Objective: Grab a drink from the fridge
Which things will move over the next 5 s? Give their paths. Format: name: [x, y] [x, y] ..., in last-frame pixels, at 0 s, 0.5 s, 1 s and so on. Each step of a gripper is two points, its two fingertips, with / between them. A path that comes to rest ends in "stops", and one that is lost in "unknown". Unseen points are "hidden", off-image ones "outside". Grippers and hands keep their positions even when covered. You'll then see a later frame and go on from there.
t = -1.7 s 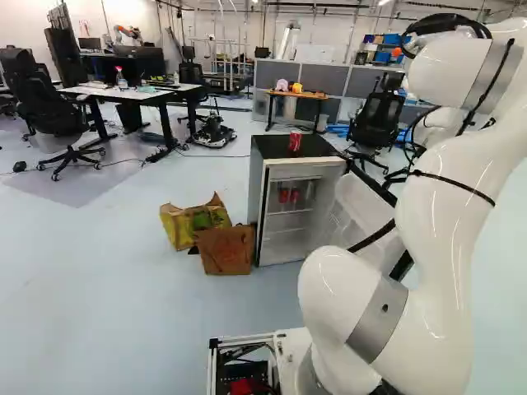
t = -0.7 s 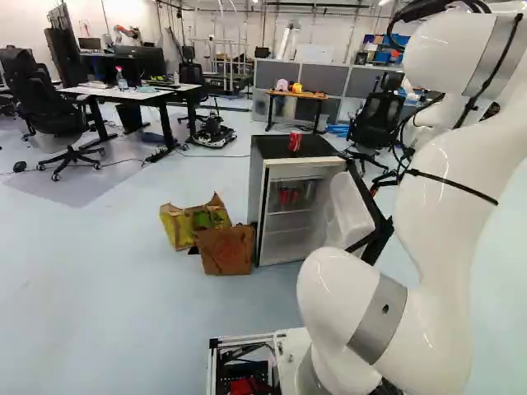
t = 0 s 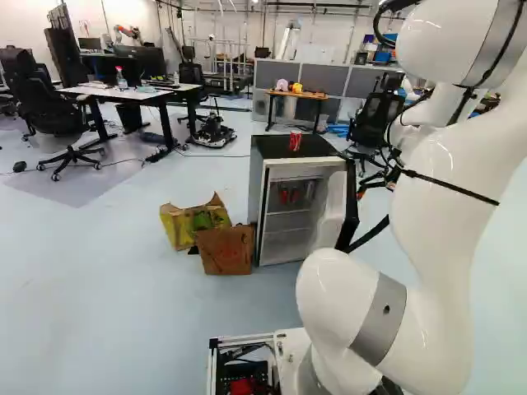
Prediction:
black mini fridge door: [333, 237] [325, 237] [317, 236] [312, 235] [308, 231] [305, 228] [303, 225] [302, 222] [301, 219] stops
robot's right gripper: [359, 201]/[392, 223] [348, 201]/[381, 224] [336, 202]/[370, 223] [325, 202]/[359, 222] [314, 200]/[348, 216] [304, 196]/[337, 210] [295, 192]/[327, 203] [289, 186]/[320, 195] [285, 179]/[314, 186] stops

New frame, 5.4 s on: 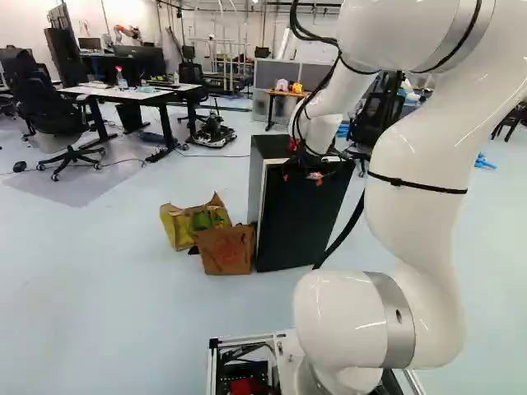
robot's right gripper: [286, 178]/[316, 183] [288, 180]/[318, 181] [288, 180]/[317, 178] [287, 179]/[316, 176] [287, 176]/[315, 174] [287, 178]/[316, 176] [288, 183]/[319, 181] [289, 180]/[320, 178] [287, 169]/[318, 167] [286, 158]/[316, 156] [285, 153]/[314, 151]

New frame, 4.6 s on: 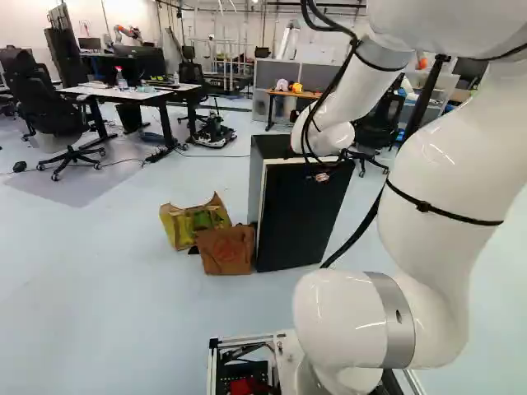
robot's right gripper: [286, 156]/[316, 154] [284, 152]/[314, 151] [282, 149]/[310, 148] [282, 145]/[309, 145] [282, 139]/[309, 139] [280, 143]/[306, 144] [280, 141]/[305, 141] [281, 140]/[306, 140] [281, 139]/[306, 142] [281, 138]/[305, 141] [286, 138]/[300, 140]

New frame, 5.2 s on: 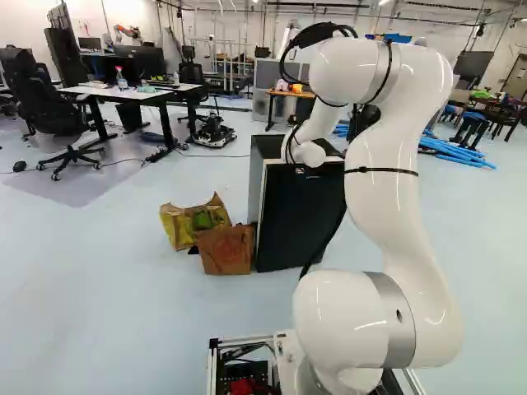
red soda can: hidden hidden hidden hidden hidden hidden hidden [290, 161] [290, 165] [290, 170] [290, 176]
robot's right gripper: [288, 138]/[297, 140] [288, 134]/[298, 136] [289, 130]/[299, 131] [288, 130]/[298, 131] [287, 131]/[297, 132] [284, 135]/[295, 136] [282, 144]/[293, 145] [280, 157]/[293, 157] [280, 168]/[293, 169] [280, 176]/[293, 176] [280, 177]/[293, 177]

